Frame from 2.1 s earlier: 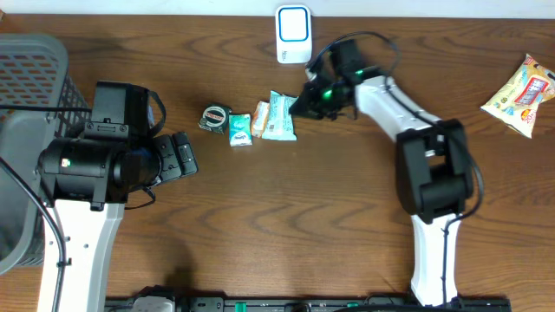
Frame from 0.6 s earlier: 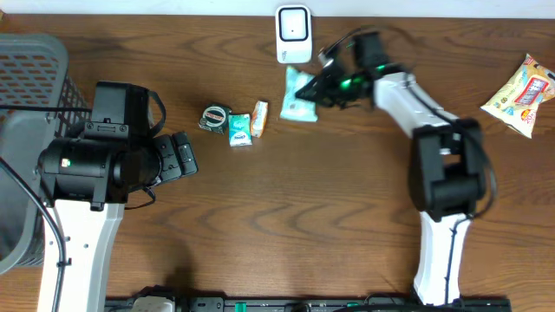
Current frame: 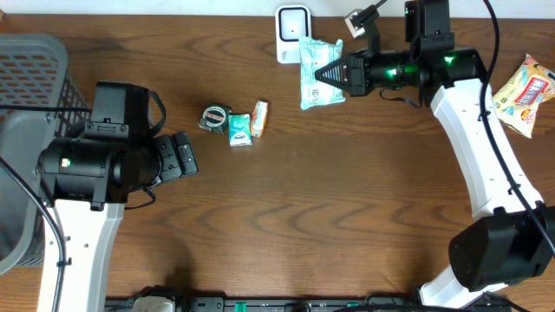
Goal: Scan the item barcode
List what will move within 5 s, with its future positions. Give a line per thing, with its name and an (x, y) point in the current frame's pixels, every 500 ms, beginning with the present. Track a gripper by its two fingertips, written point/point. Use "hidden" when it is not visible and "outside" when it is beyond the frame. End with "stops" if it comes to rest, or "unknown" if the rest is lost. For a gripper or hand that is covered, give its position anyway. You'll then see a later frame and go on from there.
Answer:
pale blue wipes packet: (322, 73) (322, 74) (322, 75) hidden (294, 12) (298, 11) hidden hidden (502, 79) stops
orange tissue pack: (259, 119) (259, 119) (259, 119) (259, 119) (259, 119) (259, 119) (259, 119) (259, 119) (259, 119) (259, 119) (281, 110)
robot's right gripper: (318, 74)/(318, 74) (309, 78)/(309, 78) (319, 74)/(319, 74) (304, 9)/(304, 9) (291, 17)/(291, 17) (309, 4)/(309, 4) outside (489, 81)/(535, 80) (335, 73)/(360, 73) (251, 102)/(275, 98) (252, 113)/(272, 114)

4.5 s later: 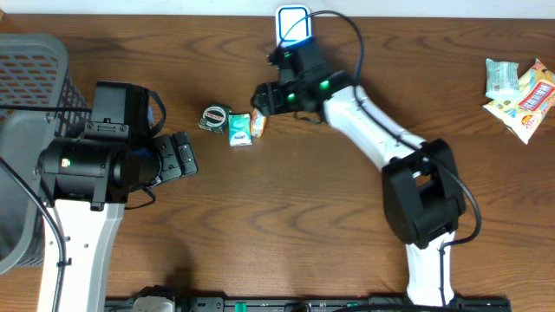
orange tissue pack: (259, 119) (281, 110) (303, 101) (325, 115) (346, 141) (353, 150) (353, 149) (348, 150) (331, 152) (330, 152) (330, 145)
robot's right gripper: (251, 102)/(275, 98) (252, 113)/(272, 114) (292, 108)/(293, 108) (330, 93)/(330, 93) (337, 139)/(346, 140) (360, 138)/(373, 140) (359, 147)/(370, 148) (356, 149)/(356, 149) (346, 133)/(347, 134) (330, 146)/(346, 148) (330, 149)/(330, 149)

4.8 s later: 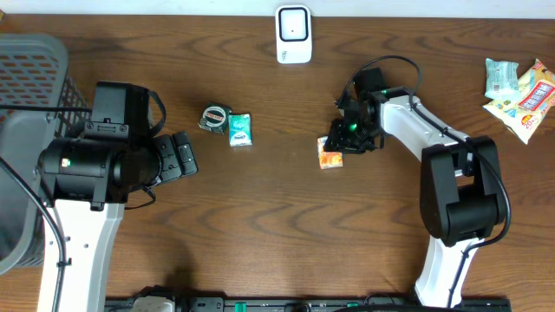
orange tissue pack: (330, 153) (332, 135) (334, 117) (339, 99) (340, 92) (329, 97) (333, 102) (324, 41) hidden hidden hidden
robot's right gripper: (327, 148)/(336, 150) (333, 149)/(333, 149) (328, 117)/(328, 117) (343, 88)/(343, 88) (341, 88)/(341, 88) (340, 88)/(340, 88) (329, 113)/(329, 113) (330, 34)/(330, 34) outside (295, 16)/(295, 16) (331, 18)/(331, 18)

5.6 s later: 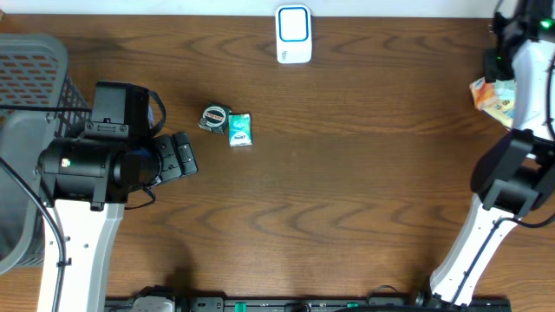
orange tissue pack: (483, 93) (469, 85) stops
teal tissue pack: (240, 129) (240, 129) (240, 129) (240, 129) (241, 130) (243, 133) (311, 95) (325, 84) (325, 80) (325, 88) hidden
robot's right gripper: (494, 73)/(520, 70) (428, 53)/(455, 57) (284, 84)/(309, 77) (235, 121)/(258, 120) (237, 128)/(250, 129) (246, 132)/(246, 132) (315, 94)/(315, 94) (328, 83)/(328, 83) (328, 79)/(328, 79) (328, 84)/(328, 84) (333, 54)/(333, 54)

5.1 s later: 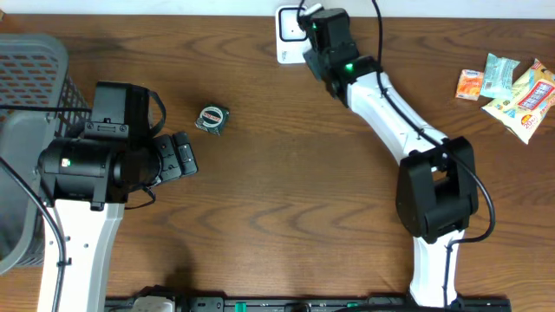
robot's right gripper: (326, 41)/(326, 41) (310, 2)/(310, 2) (297, 19)/(297, 19) (320, 17)/(320, 17) (491, 53)/(491, 53) (483, 68)/(527, 77) (361, 47)/(380, 58) (217, 83)/(249, 69) (199, 126)/(218, 93) (207, 134)/(223, 104) (212, 133)/(223, 113)

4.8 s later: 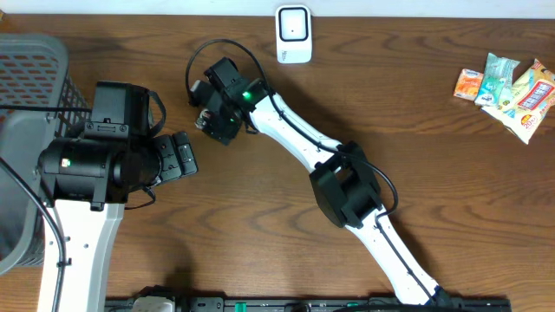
small dark green box with round logo: (212, 119) (211, 120) (242, 95) (298, 81) (332, 72) hidden hidden hidden hidden hidden hidden
robot's right gripper: (211, 134)/(225, 108) (212, 130)/(222, 114) (243, 106)/(256, 94) (327, 72)/(334, 71) (328, 81)/(332, 74) (319, 87)/(324, 78) (309, 39)/(326, 24) (316, 10)/outside (302, 20)/(314, 5) (304, 23)/(317, 7) (424, 30)/(442, 20)

